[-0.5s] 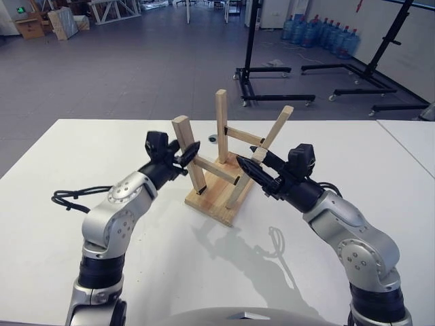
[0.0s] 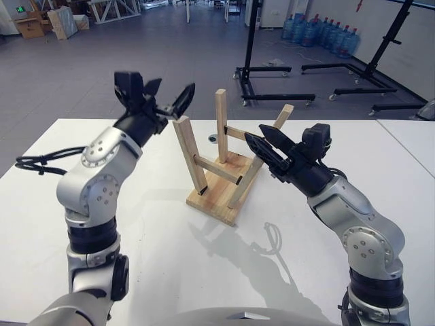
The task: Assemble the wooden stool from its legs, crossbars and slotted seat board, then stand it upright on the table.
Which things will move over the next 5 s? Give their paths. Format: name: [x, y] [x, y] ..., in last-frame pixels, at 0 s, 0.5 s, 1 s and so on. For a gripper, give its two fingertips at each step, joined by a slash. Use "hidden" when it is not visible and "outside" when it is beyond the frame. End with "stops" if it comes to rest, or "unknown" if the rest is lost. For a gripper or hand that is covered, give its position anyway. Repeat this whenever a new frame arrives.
wooden stool: [226, 164] [226, 164] [226, 164] [225, 164] [223, 163] [220, 162] [195, 170] [197, 171] [197, 170] [194, 168] [202, 163]
left gripper: [161, 78]/[194, 83] [177, 78]/[209, 85] [192, 78]/[223, 86] [201, 82]/[231, 89] [204, 89]/[234, 92] [130, 43]/[158, 28] [69, 126]/[97, 116] [149, 179]/[162, 197] [161, 188]/[171, 203] [165, 197]/[170, 203] [173, 195]/[177, 198]
right gripper: [244, 132]/[259, 125] [254, 122]/[271, 116] [265, 111]/[283, 108] [268, 101]/[285, 100] [266, 92]/[279, 92] [251, 148]/[266, 146] [241, 225]/[250, 212] [246, 202]/[255, 192] [235, 202]/[244, 192] [231, 199]/[236, 194] [238, 196]/[242, 194]

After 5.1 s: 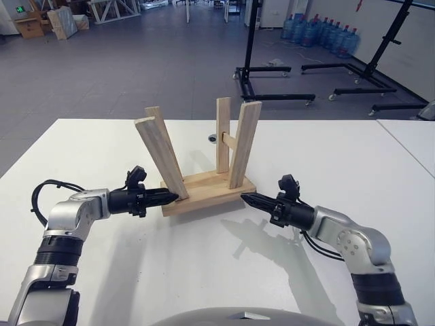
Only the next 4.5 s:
wooden stool: [205, 162] [197, 159] [189, 156] [187, 152] [220, 160] [212, 156] [219, 168] [221, 169] [235, 155] [228, 124]
left gripper: [175, 194]/[179, 197] [180, 189]/[190, 197] [185, 184]/[200, 197] [200, 185]/[216, 192] [202, 190]/[211, 199] [181, 181]/[190, 187] [177, 191]/[182, 200] [171, 182]/[175, 190] [172, 139]/[178, 140] [177, 106]/[180, 102]
right gripper: [240, 196]/[244, 194] [238, 207]/[242, 205] [236, 218]/[239, 216] [235, 218]/[238, 217] [247, 206]/[251, 205] [286, 183]/[290, 180] [273, 184]/[279, 177] [262, 185]/[272, 173] [268, 159]/[275, 161] [276, 124]/[274, 136]

